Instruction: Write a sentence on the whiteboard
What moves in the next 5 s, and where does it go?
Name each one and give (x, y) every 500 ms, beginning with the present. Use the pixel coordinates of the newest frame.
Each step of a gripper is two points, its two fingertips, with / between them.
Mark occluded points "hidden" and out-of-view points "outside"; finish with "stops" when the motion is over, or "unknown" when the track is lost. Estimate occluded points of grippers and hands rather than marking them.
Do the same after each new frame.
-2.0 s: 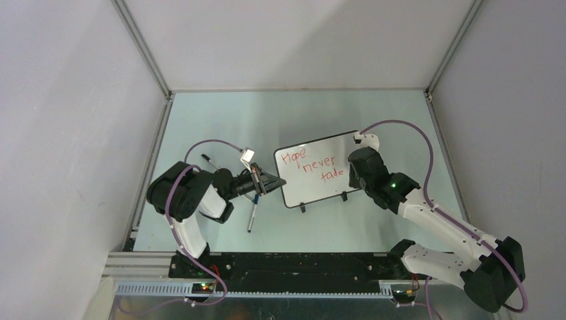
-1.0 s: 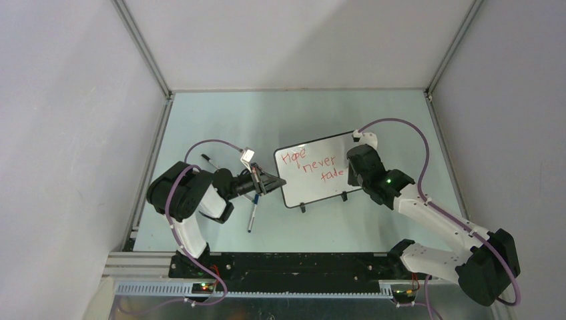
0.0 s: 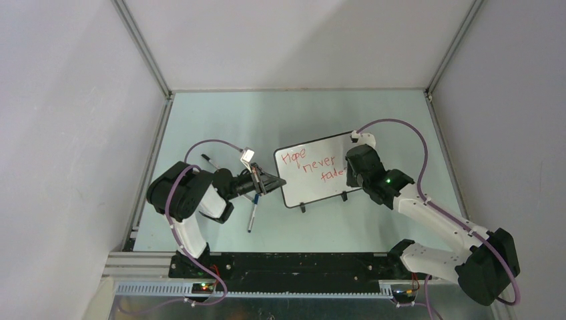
red whiteboard marker: (351, 161) (352, 162) (352, 163) (350, 165) (361, 165) (360, 165) (359, 165) (361, 166) (366, 168) (371, 170) (373, 172)
robot's left gripper: (286, 181)/(286, 181) (286, 181)/(286, 181) (286, 181)/(286, 181) (286, 181)/(286, 181) (286, 181)/(286, 181) (286, 181)/(286, 181) (286, 181)/(286, 181) (286, 181)/(286, 181) (285, 180)/(288, 182) (269, 178)/(277, 187) (221, 168)/(239, 164)
robot's right gripper: (350, 174)/(351, 174) (352, 175)/(353, 175) (353, 176)/(355, 176) (350, 179)/(351, 179) (355, 176)/(357, 176) (358, 178)/(359, 178) (358, 176)/(359, 176) (360, 174)/(362, 174) (368, 170)/(369, 170) stops

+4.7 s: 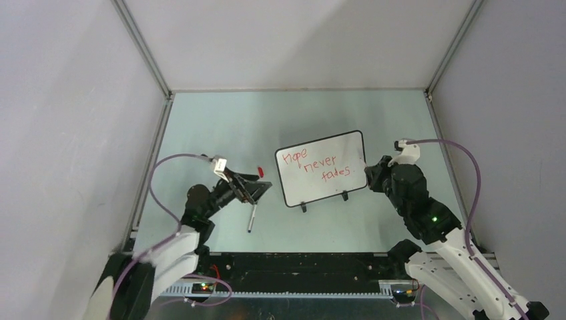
red whiteboard marker: (373, 171) (373, 172) (373, 173) (373, 173) (374, 173) (369, 172) (337, 181) (303, 191) (277, 193) (271, 188) (271, 186)
robot's left gripper: (259, 176)/(270, 182) (212, 180)/(229, 170) (229, 175)/(245, 167) (249, 165)/(264, 158) (250, 170)/(263, 166) (258, 171)/(259, 170) (250, 176)/(250, 176) (252, 169)/(252, 169) stops
robot's right gripper: (368, 168)/(370, 168) (371, 168)/(373, 168) (368, 170)/(369, 170) (368, 170)/(369, 170) (368, 170)/(369, 170) (369, 169)/(370, 170) (346, 178)/(348, 177) (298, 197)/(299, 196) (277, 195)/(278, 194) (273, 189)/(275, 188) (273, 188)/(274, 188)

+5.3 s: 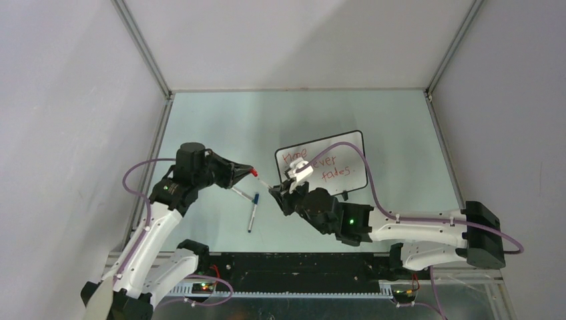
red whiteboard marker: (269, 187) (267, 186) (266, 186) (266, 185) (267, 185) (266, 184) (265, 184) (261, 183) (255, 180) (250, 186) (241, 198)
red marker cap: (253, 171) (253, 172) (253, 174) (253, 174) (253, 173) (253, 174) (252, 174) (250, 174) (246, 172) (242, 176) (232, 185)
robot's left gripper: (251, 168)/(251, 168) (250, 169)/(250, 169) (250, 170)/(250, 170) (251, 171)/(251, 171) (250, 170)/(250, 170) (250, 170)/(250, 170) (250, 171)/(250, 171) (249, 172)/(249, 172) (244, 170)/(244, 170) (243, 171)/(243, 171) (231, 183)/(231, 183)
robot's right gripper: (271, 188)/(273, 187) (269, 187)/(271, 186) (268, 186)/(269, 185) (269, 187)/(270, 186) (271, 187)/(272, 186) (270, 186)/(272, 185) (268, 185)/(269, 184) (262, 184)/(264, 183) (252, 178)/(253, 178) (243, 184)/(260, 172) (280, 169)/(302, 160)

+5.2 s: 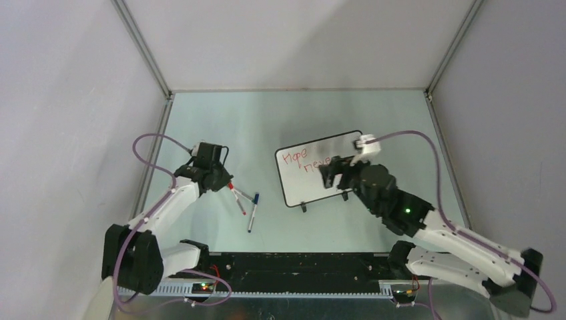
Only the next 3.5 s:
red whiteboard marker: (238, 200) (233, 203) (228, 206) stops
red marker cap: (230, 186) (224, 190) (219, 194) stops
robot's left gripper: (228, 182)/(228, 182) (221, 182)/(238, 174) (212, 168)/(233, 159) (192, 162)/(217, 156) (188, 163)/(212, 156) (176, 166)/(199, 156) (186, 160)/(210, 156) (183, 158)/(207, 152)
robot's right gripper: (320, 166)/(341, 161) (380, 164)/(402, 172) (386, 172)/(406, 180) (378, 162)/(402, 167) (372, 160)/(396, 162) (373, 156)/(397, 158) stops

